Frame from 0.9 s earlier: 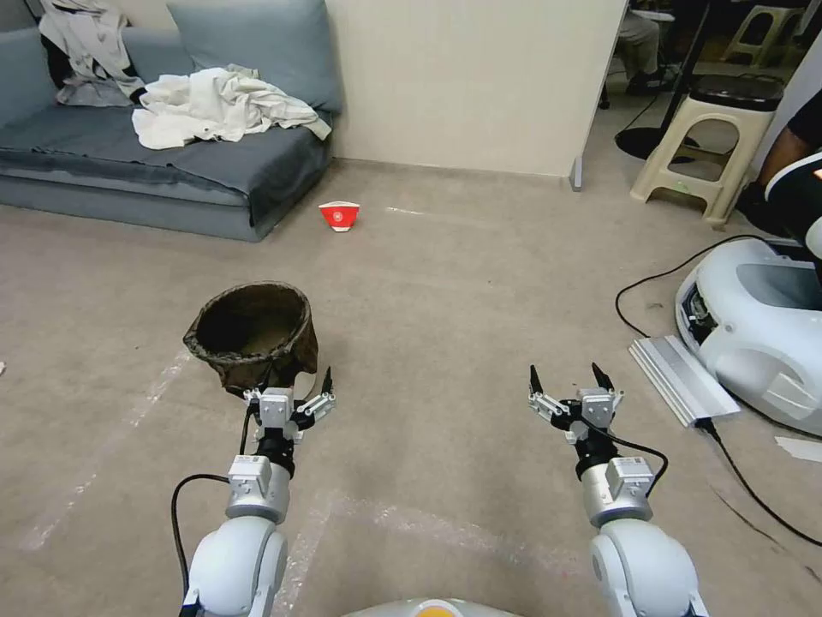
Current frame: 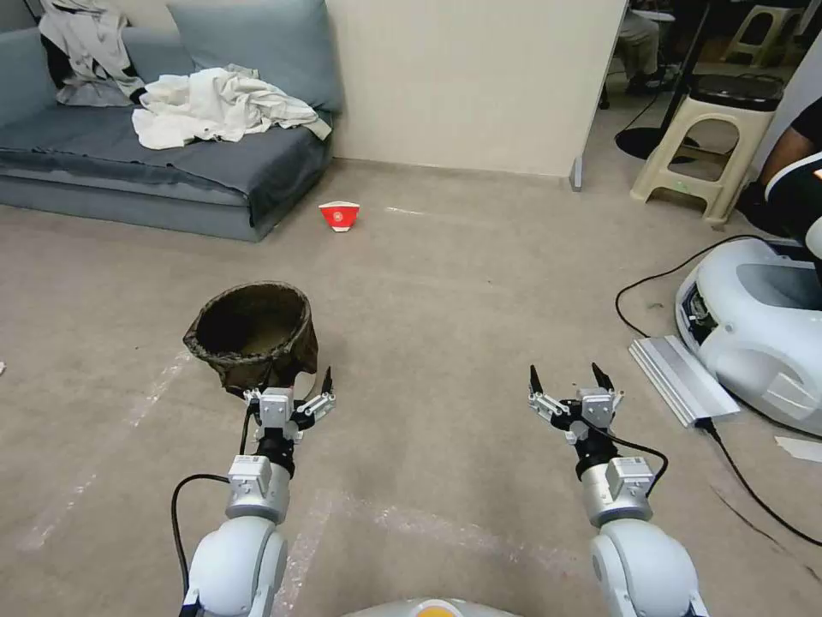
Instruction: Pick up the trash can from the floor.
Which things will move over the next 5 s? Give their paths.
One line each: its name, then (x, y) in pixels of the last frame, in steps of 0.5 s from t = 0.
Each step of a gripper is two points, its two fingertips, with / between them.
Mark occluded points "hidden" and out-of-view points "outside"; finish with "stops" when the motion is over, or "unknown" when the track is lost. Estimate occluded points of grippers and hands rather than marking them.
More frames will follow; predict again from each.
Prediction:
trash can with black liner: (256, 344) (256, 344) (256, 344) (256, 344) (268, 341) (303, 332) (333, 326) (338, 328) (335, 342) (331, 361) (326, 382)
robot's left gripper: (272, 364)/(331, 367) (249, 361)/(312, 362) (138, 340)/(228, 335) (151, 356)/(236, 352) (151, 357)/(236, 352) (151, 356)/(236, 352) (152, 358)/(236, 353) (149, 356)/(234, 351) stops
robot's right gripper: (595, 360)/(533, 362) (595, 360)/(533, 362) (619, 335)/(548, 330) (617, 342)/(545, 337) (620, 341)/(548, 335) (620, 341)/(548, 335) (613, 341)/(542, 336) (602, 339)/(532, 336) stops

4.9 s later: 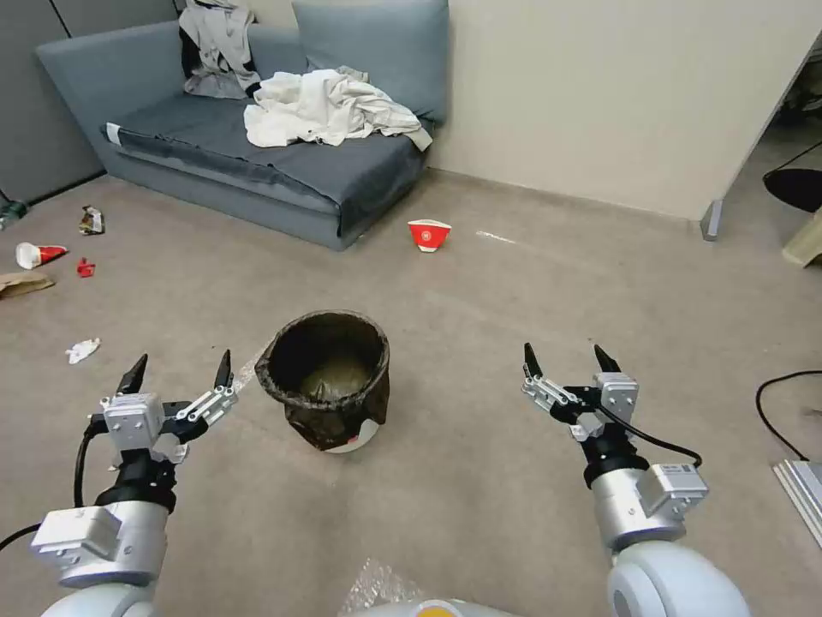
trash can with black liner: (326, 379) (322, 401) (321, 406) (320, 411) (320, 411) (320, 411) (322, 412) (324, 409) (326, 392) (337, 388) (343, 396)
robot's left gripper: (146, 356)/(230, 350) (149, 350)/(231, 345) (202, 372)/(261, 367) (229, 388)/(282, 380) (241, 394)/(292, 387) (247, 401)/(293, 395) (264, 397)/(282, 394) (268, 390)/(271, 389) (270, 364)/(272, 364) (276, 355)/(278, 355) (277, 359)/(279, 359)
robot's right gripper: (598, 341)/(529, 339) (597, 342)/(527, 341) (601, 349)/(532, 348) (607, 358)/(538, 354) (618, 359)/(548, 353) (615, 359)/(545, 352) (613, 357)/(543, 351) (612, 357)/(542, 351) (611, 356)/(541, 350) (610, 353)/(540, 347) (614, 348)/(543, 342)

